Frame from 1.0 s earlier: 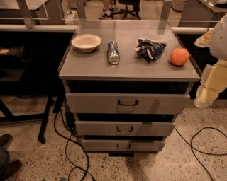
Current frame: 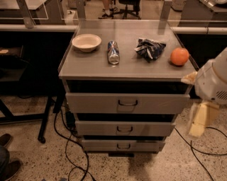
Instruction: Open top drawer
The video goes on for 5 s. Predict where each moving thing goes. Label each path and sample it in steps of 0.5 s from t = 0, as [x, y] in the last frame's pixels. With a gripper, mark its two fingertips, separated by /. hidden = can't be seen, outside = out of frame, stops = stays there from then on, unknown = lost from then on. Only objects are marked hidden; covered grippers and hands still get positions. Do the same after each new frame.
robot gripper with yellow fingers: [182, 80]/[193, 137] [176, 87]/[188, 141] [166, 94]/[176, 144] [160, 93]/[165, 139] [156, 92]/[159, 135] [153, 93]/[155, 132] [152, 93]/[153, 130] [151, 92]/[152, 127] [151, 91]/[151, 125] [150, 94]/[150, 128] [149, 96]/[149, 131]

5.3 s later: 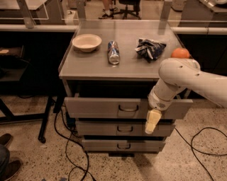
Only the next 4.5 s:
gray top drawer: [127, 97] [127, 99] [127, 100] [127, 100] [127, 100] [128, 102] [127, 105] [128, 119] [129, 123] [129, 124]
robot gripper with yellow fingers: [149, 98]/[148, 133] [152, 102]/[154, 142] [153, 100]/[155, 140] [153, 97]/[153, 134] [152, 101]/[151, 137] [153, 105]/[152, 140] [157, 108]/[156, 147] [162, 115]/[161, 155] [162, 120]/[162, 160] [170, 128]/[169, 170]

